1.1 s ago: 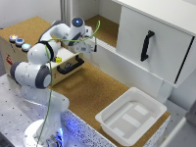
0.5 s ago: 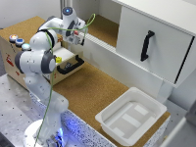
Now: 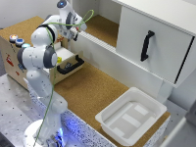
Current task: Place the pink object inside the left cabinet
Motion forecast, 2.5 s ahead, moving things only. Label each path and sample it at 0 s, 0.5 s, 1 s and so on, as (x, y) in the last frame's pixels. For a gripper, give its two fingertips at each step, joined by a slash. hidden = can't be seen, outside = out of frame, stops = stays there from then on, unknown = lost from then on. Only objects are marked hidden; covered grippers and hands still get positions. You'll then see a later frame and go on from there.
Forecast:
pinkish-red cube: (78, 29) (84, 28) (87, 28) (90, 29) stops
gripper: (80, 28)/(77, 26) (86, 26)/(83, 25) (88, 26)/(86, 25) (91, 27)/(88, 26) (91, 27)/(89, 26) (88, 26)/(81, 24)

